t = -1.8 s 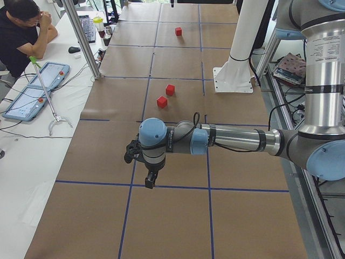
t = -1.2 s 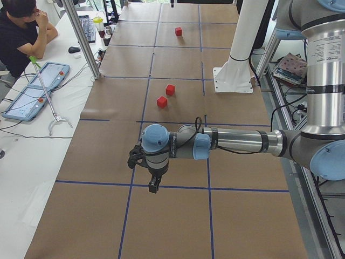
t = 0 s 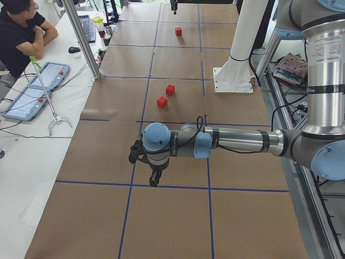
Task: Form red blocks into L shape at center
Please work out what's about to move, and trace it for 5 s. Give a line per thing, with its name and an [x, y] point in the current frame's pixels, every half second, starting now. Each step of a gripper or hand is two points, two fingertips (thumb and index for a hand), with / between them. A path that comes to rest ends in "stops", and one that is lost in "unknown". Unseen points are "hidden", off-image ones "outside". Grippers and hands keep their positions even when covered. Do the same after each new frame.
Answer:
red cube: [178, 31] [178, 31] [178, 31] [178, 31] [178, 31] [177, 32] [177, 39] [178, 60] [177, 67] [177, 70] [178, 73]
hand on the left: [34, 29]/[37, 26] [48, 38]/[52, 35] [62, 46]/[67, 43] [72, 52]/[78, 48] stops
robot's left gripper: [157, 182]/[163, 163] [156, 181]/[163, 162] [157, 181]/[163, 163] [156, 181]/[163, 162] [156, 180]/[163, 161] [156, 179]/[163, 160] [155, 173]/[161, 154] [154, 167]/[162, 150] [153, 163]/[160, 146] stops
robot's right gripper: [176, 19]/[174, 15] [178, 26]/[175, 21] [179, 30]/[176, 26] [180, 32]/[177, 27] [180, 34]/[178, 29] [178, 33]/[176, 30] [178, 46]/[177, 43] [179, 61]/[179, 57] [176, 74]/[176, 70] [177, 77]/[177, 73] [177, 78]/[177, 73]

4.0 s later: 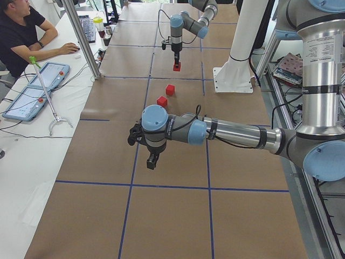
red cube: [177, 67] [177, 70] [178, 73] [178, 76] [177, 76] hidden hidden hidden [177, 77] stops
robot's left gripper: [153, 163]/[160, 146] [152, 162]/[159, 145] [152, 162]/[159, 145] [153, 162]/[159, 145] [153, 161]/[160, 144] [154, 137]/[160, 122] [162, 106]/[168, 94] [173, 90]/[177, 79] [171, 90]/[176, 81] [169, 92]/[174, 83] [166, 93]/[170, 85]
robot's right gripper: [176, 74]/[176, 70] [177, 77]/[177, 73] [177, 78]/[177, 73] [177, 78]/[177, 74] [177, 79]/[177, 71] [171, 67]/[172, 61] [168, 46]/[169, 41] [169, 39]/[169, 34] stops

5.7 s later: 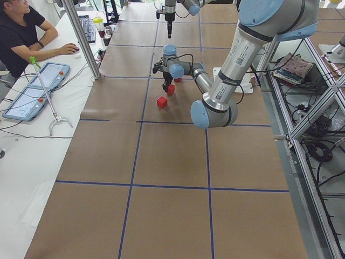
red cube: [170, 90] [171, 84] [171, 78] [172, 76] [172, 76] [173, 76] [172, 76] hidden hidden hidden hidden
robot's left gripper: [165, 88]/[168, 83] [162, 80]/[164, 76] [167, 79]/[168, 74] [169, 79]/[170, 74] [169, 79]/[171, 74] [169, 80]/[171, 72] [167, 77]/[169, 68] [158, 80]/[161, 71] [150, 96]/[156, 87] [152, 102]/[159, 93] [156, 103]/[163, 93]

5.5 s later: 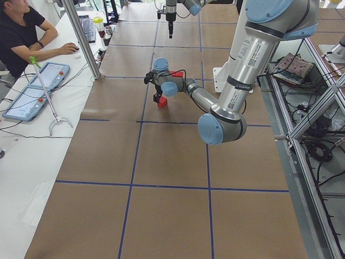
red cube: [162, 102] [161, 102] [161, 102] [162, 88] [166, 81] [168, 80] [168, 81] [168, 81] [169, 80] stops
hand on the left: [72, 52]/[78, 49] [72, 52]/[78, 49] [72, 52]/[78, 49] [73, 52]/[79, 49] [73, 52]/[79, 49] [73, 52]/[79, 49] [73, 52]/[79, 49] [71, 47]/[74, 43] [63, 41]/[65, 37] [44, 35]/[46, 31] [37, 33]/[39, 29]
robot's left gripper: [159, 103]/[166, 94] [159, 103]/[164, 97] [157, 99]/[160, 93] [160, 88]/[159, 82] [170, 81]/[165, 77] [171, 82]/[164, 80] [172, 84]/[164, 82] [172, 83]/[164, 82] [173, 82]/[166, 82] stops

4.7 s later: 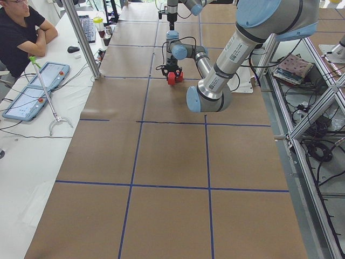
robot's left gripper: [175, 81]/[168, 81] [175, 81]/[168, 81] [175, 81]/[168, 81] [176, 81]/[169, 81] [176, 82]/[169, 82] [176, 81]/[169, 81] [178, 80]/[166, 80] [178, 75]/[166, 74] [178, 73]/[167, 69] [178, 87]/[169, 79] [174, 110]/[170, 99]
robot's right gripper: [172, 40]/[171, 34] [172, 40]/[171, 34] [172, 40]/[171, 34] [172, 40]/[171, 34] [172, 40]/[171, 34] [172, 40]/[171, 35] [172, 40]/[171, 35] [172, 39]/[172, 34] [171, 33]/[171, 28] [167, 23]/[168, 18] [170, 15]/[170, 10]

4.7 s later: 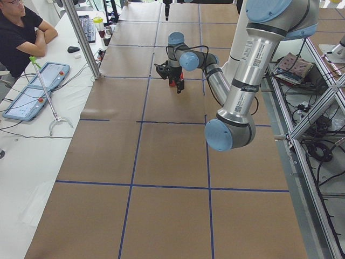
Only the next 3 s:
robot's left gripper: [178, 95]/[171, 86] [170, 116]/[168, 104] [155, 147]/[159, 132] [151, 172]/[156, 153] [157, 175]/[159, 155] [158, 177]/[160, 158] [160, 184]/[162, 164]
robot's right gripper: [168, 21]/[168, 16] [171, 12]/[171, 7] [172, 7]/[171, 3] [173, 7]/[172, 2] stops

